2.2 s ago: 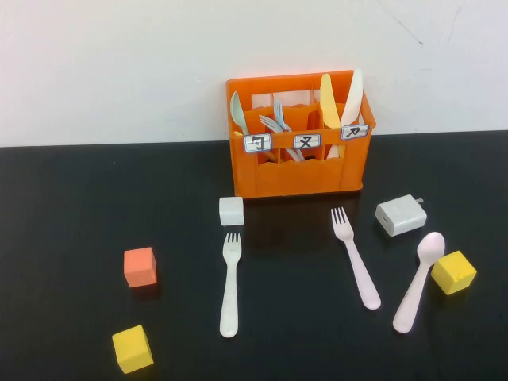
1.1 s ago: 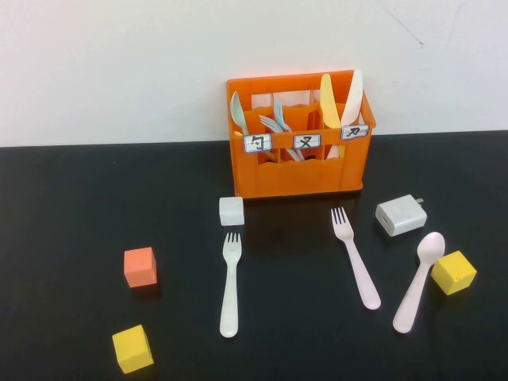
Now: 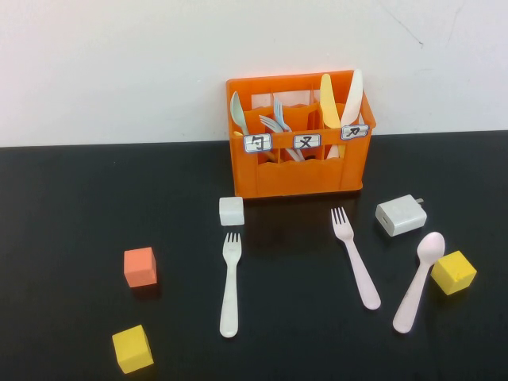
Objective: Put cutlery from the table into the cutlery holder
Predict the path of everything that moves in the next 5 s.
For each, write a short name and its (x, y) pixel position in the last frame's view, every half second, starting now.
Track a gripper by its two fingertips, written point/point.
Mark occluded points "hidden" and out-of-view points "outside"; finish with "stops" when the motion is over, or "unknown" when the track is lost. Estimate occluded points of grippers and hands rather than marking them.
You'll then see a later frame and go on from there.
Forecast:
white plastic fork: (230, 285) (230, 285) (230, 285) (230, 285) (230, 285) (230, 285) (230, 285) (241, 253) (269, 174) (296, 95) (298, 57)
robot's left gripper: outside outside outside (88, 278)/(88, 278) (190, 255)/(190, 255) (220, 281)/(242, 281) (223, 291)/(249, 293) (232, 289)/(241, 290) (243, 250)/(253, 252) (297, 95)/(307, 96) (294, 61)/(303, 61)

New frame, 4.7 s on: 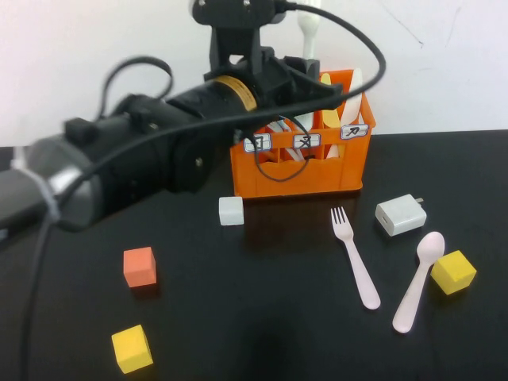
white plastic fork: (307, 64) (291, 52) (286, 50) (291, 58) (306, 136) stops
robot's left gripper: (312, 64)/(322, 65) (290, 51)/(300, 50) (292, 59)/(301, 59) (298, 59)/(307, 60) (293, 51)/(322, 53) (285, 44)/(285, 44) (193, 180)/(193, 180) (67, 318)/(67, 318) (63, 364)/(64, 364) (79, 364)/(80, 365) (82, 362)/(82, 362)
robot's right gripper: outside outside outside outside outside outside outside (426, 268)/(426, 268) (372, 242)/(372, 242) (348, 255)/(366, 238) (347, 267)/(365, 250)

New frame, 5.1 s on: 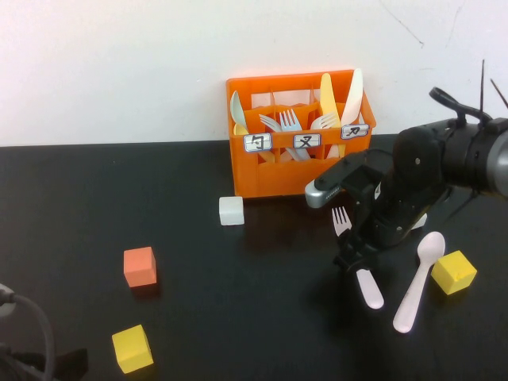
pink plastic fork: (357, 259) (359, 260) (360, 261) (335, 217) (311, 174) (322, 81) (321, 46) (306, 49) (289, 59) (279, 75) (285, 101)
robot's right gripper: (347, 268)/(363, 252) (350, 265)/(358, 257) (351, 264)/(357, 258) (351, 224)/(358, 218) (308, 179)/(314, 174) (313, 69)/(322, 64) (316, 45)/(325, 41) (300, 52)/(309, 49) (284, 64)/(293, 61) (276, 78)/(284, 74) (260, 98)/(287, 85)

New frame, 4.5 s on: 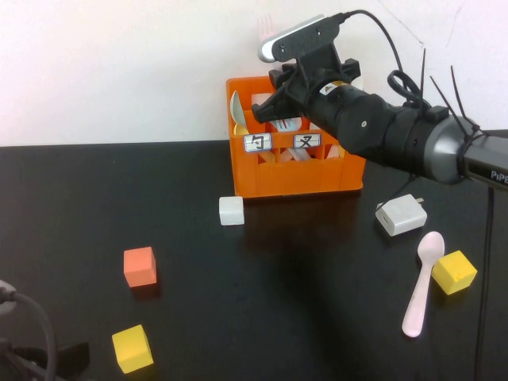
pink plastic fork: (279, 75) (285, 101) (290, 128) (291, 133) stops
robot's left gripper: (84, 355)/(84, 355) (84, 355)/(84, 355) (84, 355)/(84, 355) (92, 335)/(92, 335) (91, 336)/(91, 336) (91, 341)/(91, 341) (92, 342)/(92, 342) (93, 343)/(94, 343) stops
robot's right gripper: (276, 78)/(284, 74) (260, 98)/(287, 85) (261, 40)/(277, 27) (278, 76)/(279, 76) (366, 147)/(366, 147) (426, 251)/(426, 250) (432, 284)/(453, 277) (409, 293)/(432, 289) (404, 277)/(426, 273) (407, 290)/(428, 282) (413, 289)/(422, 285)

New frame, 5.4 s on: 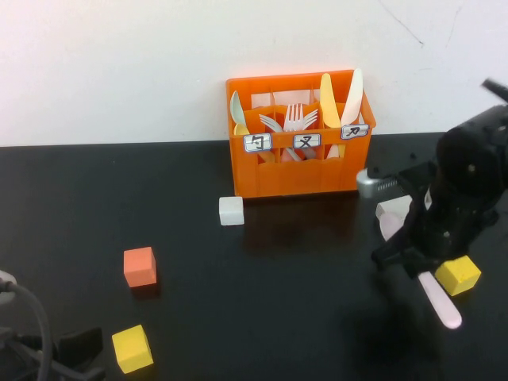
pink plastic spoon: (419, 269) (352, 164) (295, 49) (273, 60) (251, 70) (242, 82) (250, 98) (258, 114) (264, 123) stops
robot's left gripper: (98, 340)/(98, 340) (98, 339)/(98, 339) (99, 336)/(99, 336) (100, 335)/(100, 335) (100, 335)/(100, 335) (99, 335)/(99, 335) (83, 326)/(84, 326) (43, 337)/(43, 337) (14, 348)/(14, 348) (36, 360)/(36, 360) outside
robot's right gripper: (412, 270)/(422, 266) (344, 162)/(353, 158) (285, 42)/(295, 39) (231, 54)/(240, 50) (231, 62)/(239, 58) (221, 87)/(245, 72) (244, 37)/(245, 35) (336, 88)/(336, 88) (439, 167)/(439, 167) outside outside

